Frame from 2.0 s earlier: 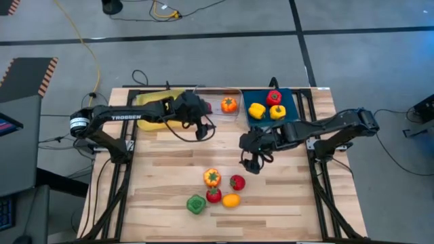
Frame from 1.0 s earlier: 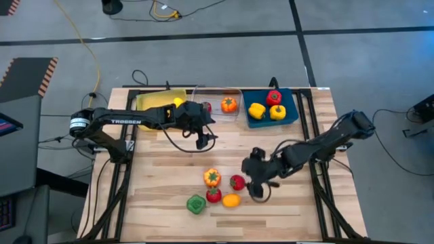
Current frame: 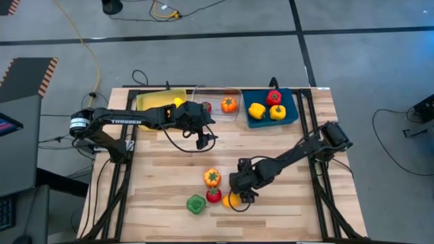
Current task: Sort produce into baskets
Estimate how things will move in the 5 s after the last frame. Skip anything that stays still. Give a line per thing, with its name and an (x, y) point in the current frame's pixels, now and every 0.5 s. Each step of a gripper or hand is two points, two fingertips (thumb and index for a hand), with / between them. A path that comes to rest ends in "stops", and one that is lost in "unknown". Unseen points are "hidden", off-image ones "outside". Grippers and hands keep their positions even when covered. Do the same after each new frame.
robot's left gripper: (215, 123)/(218, 137) (215, 123)/(218, 136) (210, 118)/(212, 133) (206, 112)/(209, 127) (206, 112)/(209, 127) (205, 111)/(209, 125) (205, 111)/(209, 125) (207, 120)/(209, 135) (210, 135)/(210, 150) (210, 135)/(211, 151) (210, 140)/(210, 159)
robot's right gripper: (239, 192)/(238, 174) (236, 186)/(236, 172) (228, 166)/(230, 151) (218, 126)/(223, 113) (220, 106)/(227, 96) (215, 102)/(222, 92) (216, 103)/(224, 92) (215, 104)/(224, 92) (215, 104)/(224, 92) (218, 100)/(226, 87) (230, 96)/(239, 81)

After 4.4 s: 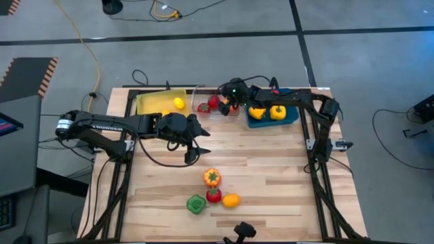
orange-yellow tomato: (212, 178) (212, 178) (212, 178) (212, 178) (212, 178) (212, 178) (215, 178) (218, 164) (219, 131) (214, 100) (216, 103)
robot's left gripper: (210, 135)/(211, 150) (210, 138)/(210, 157) (210, 149)/(207, 169) (215, 158)/(214, 177) (215, 167)/(213, 184) (214, 165)/(213, 183) (214, 167)/(213, 184) (218, 163)/(217, 178) (215, 112)/(220, 127) (211, 96)/(218, 107) (214, 98)/(221, 109)
robot's right gripper: (216, 102)/(225, 90) (228, 93)/(237, 78) (239, 123)/(244, 106) (240, 144)/(243, 125) (241, 151)/(242, 132) stops

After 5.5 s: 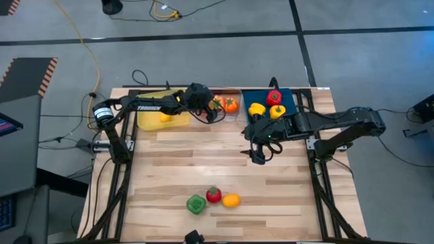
orange oval fruit: (231, 201) (231, 201) (231, 201) (231, 201) (231, 201) (231, 201) (229, 200) (221, 182) (204, 139) (186, 102) (173, 99)
robot's left gripper: (213, 98)/(221, 109) (213, 97)/(220, 110) (210, 89)/(218, 104) (200, 103)/(206, 120) (203, 111)/(207, 128) (204, 115)/(207, 133) (204, 115)/(207, 134) (199, 112)/(201, 130) (179, 107)/(183, 125) (171, 104)/(175, 122) (170, 100)/(176, 119)
robot's right gripper: (241, 153)/(242, 133) (240, 154)/(242, 135) (239, 166)/(239, 147) (236, 179)/(236, 161) (237, 201)/(234, 184) (236, 212)/(233, 194) (231, 208)/(229, 195) (226, 196)/(226, 184) (199, 145)/(200, 132) (185, 104)/(190, 94) (169, 103)/(174, 94)

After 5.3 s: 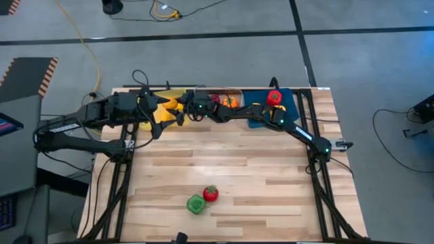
orange oval fruit: (170, 103) (171, 105) (174, 115) (177, 116) stops
green bell pepper: (196, 204) (196, 204) (196, 204) (196, 204) (196, 204) (197, 205) (199, 207) (199, 208) (198, 208) (198, 210) (199, 213)
robot's left gripper: (170, 101)/(177, 119) (170, 101)/(177, 119) (172, 105)/(177, 124) (181, 130)/(182, 148) (187, 167)/(184, 185) (190, 189)/(187, 207) (195, 194)/(195, 211) (202, 193)/(202, 211) (202, 198)/(200, 218) (201, 201)/(198, 221) (202, 203)/(198, 223)
robot's right gripper: (167, 108)/(172, 99) (167, 110)/(173, 99) (168, 107)/(175, 94) (193, 95)/(198, 77) (224, 102)/(228, 84) (231, 111)/(234, 93) (230, 117)/(232, 98) (231, 118)/(233, 99) stops

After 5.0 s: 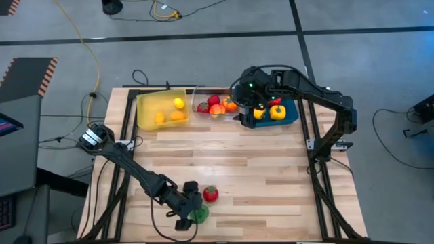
green bell pepper: (199, 213) (199, 215) (199, 215) (200, 214) (201, 212) (203, 208) (211, 181) (229, 134) (248, 106) (264, 96) (265, 95)
robot's left gripper: (202, 203)/(198, 223) (202, 204)/(197, 224) (202, 206)/(196, 225) (203, 207)/(195, 226) (205, 203)/(199, 221) (206, 201)/(203, 217) (212, 178)/(209, 194) (226, 127)/(228, 143) (243, 92)/(248, 105) (261, 90)/(266, 101) (260, 88)/(267, 100)
robot's right gripper: (233, 119)/(235, 101) (233, 120)/(235, 101) (235, 120)/(237, 102) (235, 120)/(237, 102) (236, 121)/(238, 102) (250, 125)/(249, 105) (252, 138)/(250, 117) (253, 145)/(252, 126) (257, 139)/(255, 119) (252, 142)/(251, 122) (252, 142)/(251, 122)

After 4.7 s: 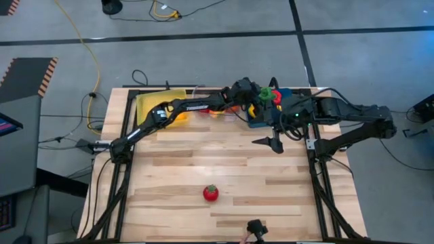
hand on the left: (251, 241)/(249, 232) (248, 239)/(245, 229) (246, 237)/(241, 230) (246, 239)/(242, 232) (247, 241)/(244, 235) (243, 241)/(239, 234) outside outside outside outside outside
robot's left gripper: (262, 89)/(268, 100) (260, 89)/(266, 101) (258, 86)/(265, 98) (258, 87)/(265, 100) (257, 89)/(264, 101) (251, 84)/(260, 97) (257, 87)/(265, 102) (247, 91)/(253, 107) (239, 95)/(244, 112) (213, 101)/(218, 120) (189, 111)/(196, 127)
robot's right gripper: (252, 143)/(251, 122) (252, 142)/(251, 122) (252, 142)/(251, 122) (252, 142)/(251, 122) (252, 142)/(251, 122) (252, 142)/(251, 122) (252, 142)/(251, 122) (253, 144)/(251, 124) (254, 149)/(250, 128) (253, 148)/(250, 128) (239, 155)/(238, 135)

